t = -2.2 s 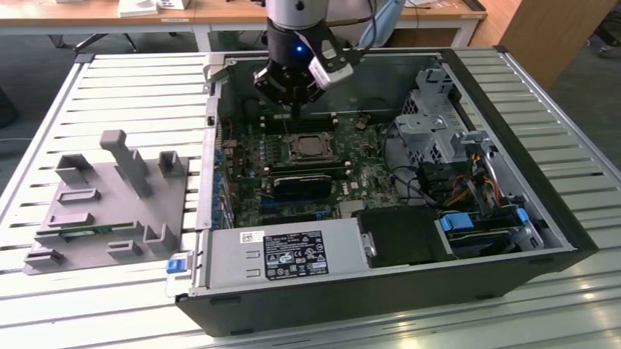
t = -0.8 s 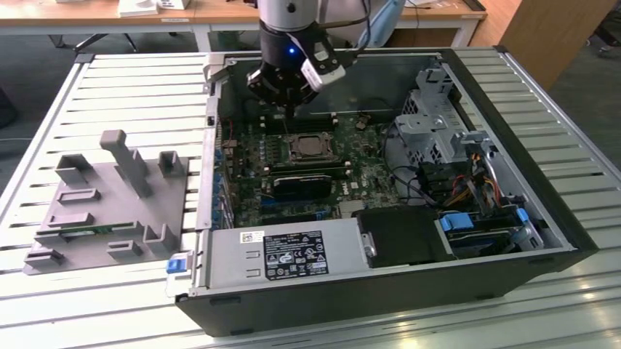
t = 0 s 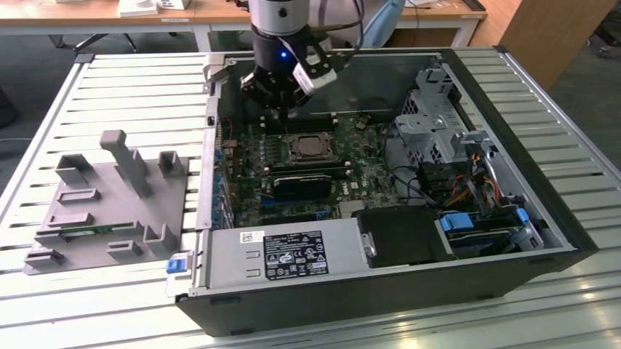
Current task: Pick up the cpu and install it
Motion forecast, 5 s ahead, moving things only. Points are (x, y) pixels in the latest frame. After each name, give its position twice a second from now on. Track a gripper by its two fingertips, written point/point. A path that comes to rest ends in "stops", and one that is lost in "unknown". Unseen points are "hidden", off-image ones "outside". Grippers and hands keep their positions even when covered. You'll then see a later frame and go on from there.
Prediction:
thin metal CPU socket lever: (285, 127) (285, 127) (285, 127) (285, 127) (285, 127) (285, 127) (286, 127) (291, 127) (295, 128) (300, 128) (304, 128)
gripper: (283, 133)/(283, 133) (280, 133)/(280, 133) (279, 131)/(278, 131) (277, 131)/(277, 131) (276, 128)/(276, 128) (276, 127)/(276, 127) (278, 126)/(278, 126) (283, 125)/(282, 125) (290, 125)/(289, 125) stops

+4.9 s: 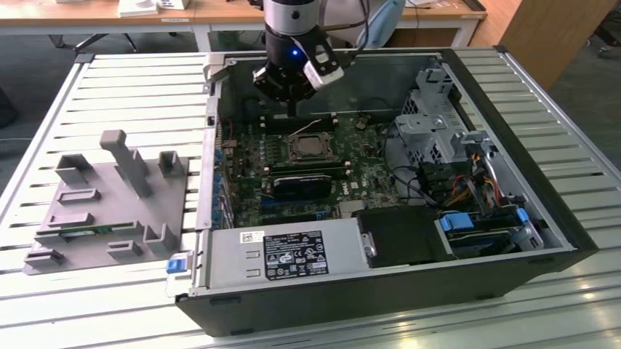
gripper: (291, 123)/(291, 123) (294, 124)/(294, 124) (296, 127)/(296, 127) (300, 128)/(300, 128) (301, 129)/(301, 129) (303, 129)/(303, 129) (304, 130)/(304, 130) (307, 131)/(306, 131) stops

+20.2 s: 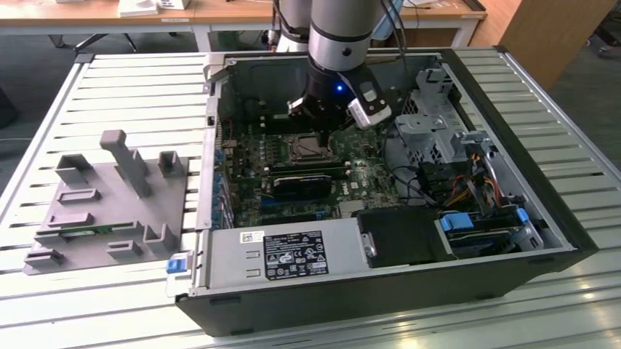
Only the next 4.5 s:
gripper: (322, 152)/(321, 152) (317, 154)/(317, 154) (316, 157)/(315, 157) (307, 159)/(307, 159) (304, 161)/(304, 161) (303, 164)/(303, 164) (302, 167)/(302, 167) stops

